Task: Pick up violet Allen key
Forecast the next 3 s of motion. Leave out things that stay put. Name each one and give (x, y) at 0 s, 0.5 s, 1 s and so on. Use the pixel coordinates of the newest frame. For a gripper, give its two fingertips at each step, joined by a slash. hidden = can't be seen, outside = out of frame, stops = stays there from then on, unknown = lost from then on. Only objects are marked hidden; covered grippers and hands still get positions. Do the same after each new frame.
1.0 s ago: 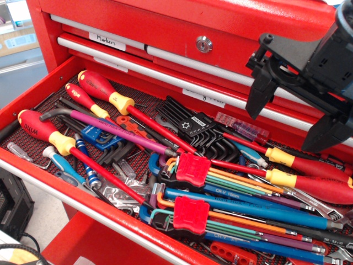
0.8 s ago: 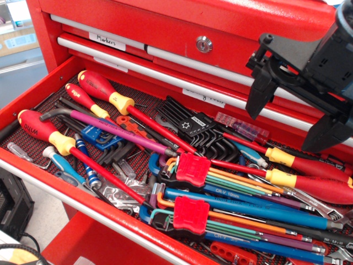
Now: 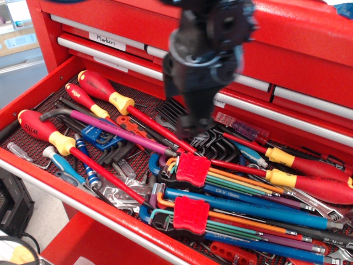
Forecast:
violet Allen key: (109, 128) (109, 128) (109, 128) (108, 128) (101, 134) (99, 123) (99, 85)
black robot gripper: (169, 105)/(186, 138) (155, 124)/(153, 150) (138, 139)/(123, 155) (139, 146)/(126, 158) (137, 148)/(126, 159) (134, 136)/(125, 146) (133, 103)/(121, 112)

